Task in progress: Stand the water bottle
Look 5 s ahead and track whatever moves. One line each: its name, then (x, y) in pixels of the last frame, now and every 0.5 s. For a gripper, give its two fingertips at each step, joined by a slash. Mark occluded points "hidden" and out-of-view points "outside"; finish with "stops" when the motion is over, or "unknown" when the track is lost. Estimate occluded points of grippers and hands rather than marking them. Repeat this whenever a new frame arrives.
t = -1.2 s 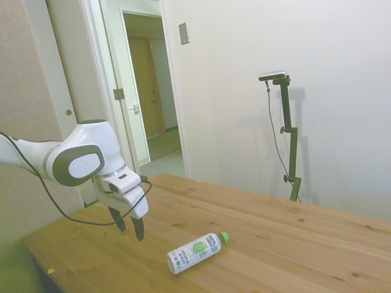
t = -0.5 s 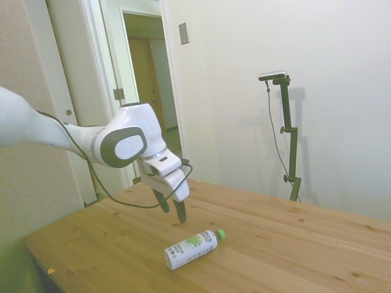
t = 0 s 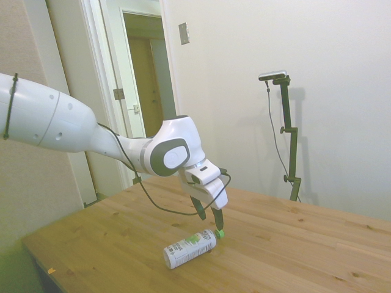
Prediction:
white plastic bottle with green cap: (192, 249) (190, 248) (188, 247) (186, 248) (185, 234) (195, 211) (216, 195) (240, 179) (250, 180) (260, 183) (262, 190)
gripper: (219, 226)/(204, 216) (225, 240)/(210, 230) (223, 242)/(208, 232) (216, 241)/(208, 235) (212, 226)/(208, 223) (214, 188)/(211, 186) (233, 168)/(231, 166) (246, 157)/(245, 155) (259, 153)/(258, 151) (264, 162)/(263, 159) (266, 168)/(265, 166)

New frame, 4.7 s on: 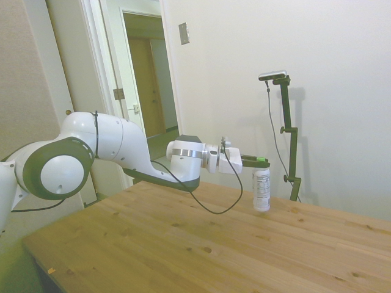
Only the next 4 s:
white plastic bottle with green cap: (261, 186) (263, 192) stops
gripper: (265, 165)/(264, 162) (267, 170)/(266, 168) (267, 171)/(266, 169) (268, 173)/(267, 169) (252, 172)/(249, 164) (216, 193)/(213, 187) (179, 209)/(173, 204) (168, 218)/(155, 219) (184, 212)/(170, 213)

